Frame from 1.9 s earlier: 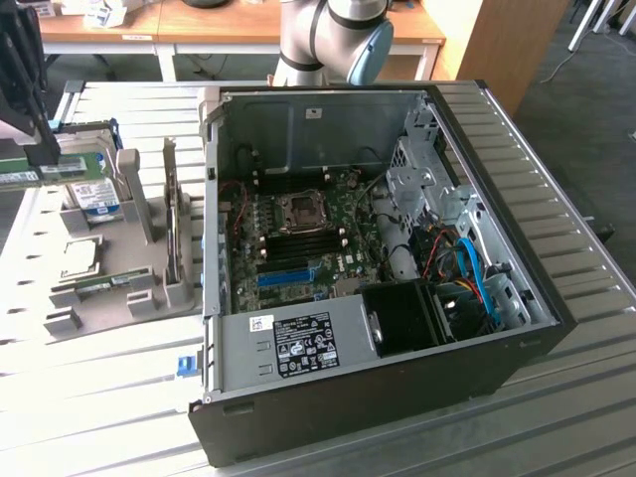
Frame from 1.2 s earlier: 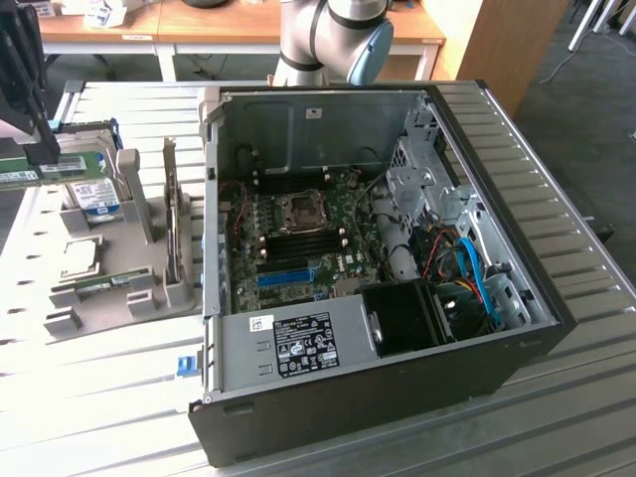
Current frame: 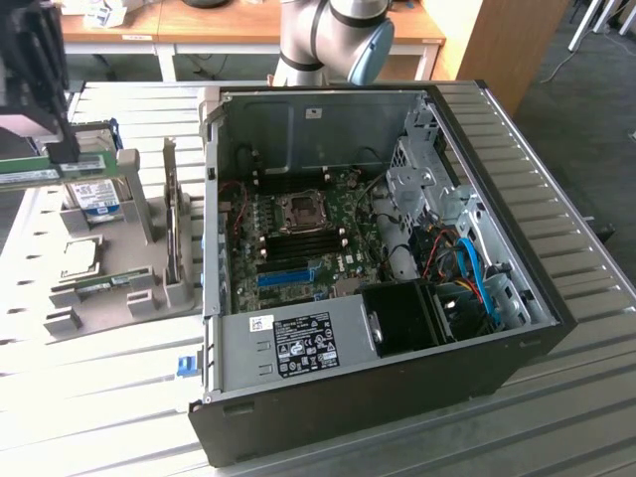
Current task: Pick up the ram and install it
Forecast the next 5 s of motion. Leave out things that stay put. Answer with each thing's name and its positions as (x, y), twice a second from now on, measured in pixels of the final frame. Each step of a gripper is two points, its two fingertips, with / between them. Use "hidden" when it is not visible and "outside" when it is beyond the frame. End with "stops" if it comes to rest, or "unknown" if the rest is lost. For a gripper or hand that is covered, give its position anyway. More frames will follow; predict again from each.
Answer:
green RAM stick: (50, 171) (63, 170) (77, 170) (92, 169) (106, 168) (121, 167) (136, 166) (153, 164) (169, 163) (186, 162) (201, 161)
robot gripper: (65, 163)/(67, 158) (80, 162)/(82, 157) (95, 162)/(97, 157) (111, 161)/(112, 156) (126, 160)/(127, 155) (141, 159)/(142, 154) (157, 158)/(158, 153) (173, 157)/(174, 152) (190, 155)/(191, 151) (206, 154)/(207, 149) (222, 154)/(222, 149)

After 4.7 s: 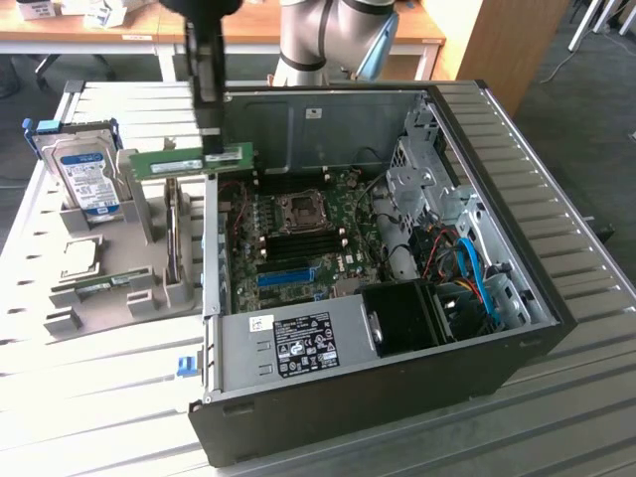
green RAM stick: (193, 162) (207, 161) (221, 160) (236, 159) (250, 158) (265, 157) (279, 157) (295, 156) (306, 156) (306, 158) (306, 161)
robot gripper: (213, 154)/(214, 149) (228, 153)/(228, 148) (242, 153)/(243, 148) (257, 152)/(257, 147) (272, 151)/(272, 146) (287, 150)/(287, 145) (301, 150)/(301, 145) (317, 148)/(317, 143) (328, 148)/(328, 143) (328, 150)/(328, 145) (328, 154)/(328, 149)

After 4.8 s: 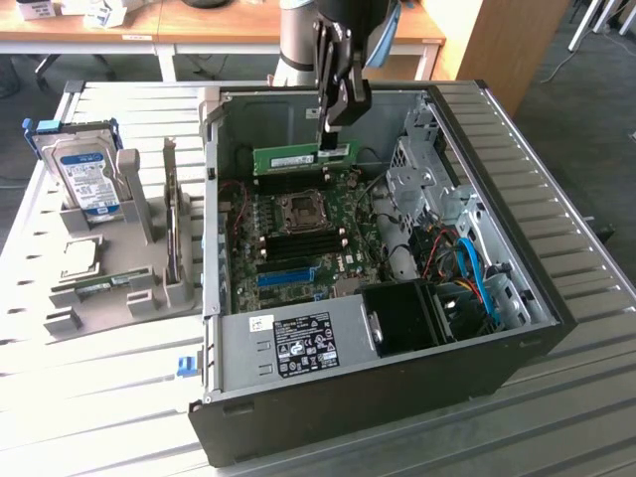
green RAM stick: (306, 159) (306, 165) (305, 171) (304, 177) (304, 180) (303, 181) (303, 182) (302, 183) (299, 178) (298, 174) (297, 172)
robot gripper: (328, 151)/(328, 146) (327, 158)/(327, 153) (326, 165)/(326, 160) (325, 171)/(325, 166) (324, 174)/(324, 169) (324, 175)/(324, 170) (323, 176)/(323, 171) (322, 177)/(322, 172) (319, 171)/(319, 166) (317, 167)/(317, 162) (316, 166)/(316, 161)

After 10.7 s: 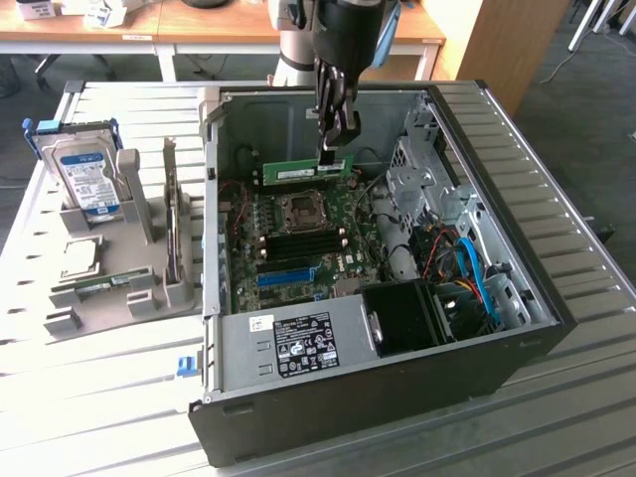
green RAM stick: (308, 171) (307, 177) (306, 183) (306, 188) (306, 194) (306, 198) (305, 202) stops
robot gripper: (326, 165)/(326, 160) (326, 171)/(326, 166) (325, 177)/(325, 172) (325, 183)/(325, 178) (324, 189)/(324, 184) (323, 193)/(323, 188) (322, 197)/(322, 192) stops

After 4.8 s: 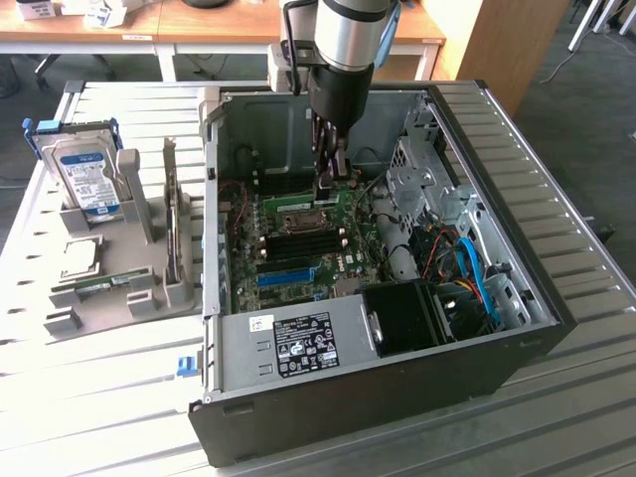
green RAM stick: (305, 205) (306, 205) (308, 205) (308, 205) (308, 207) (308, 211) (307, 215) (307, 218) (306, 221) stops
robot gripper: (322, 200)/(322, 195) (323, 200)/(323, 195) (325, 200)/(325, 195) (325, 200)/(325, 195) (325, 202)/(325, 197) (325, 207)/(325, 202) (324, 210)/(324, 205) (324, 213)/(324, 208) (323, 216)/(323, 211) (322, 219)/(322, 214) (322, 222)/(322, 217)

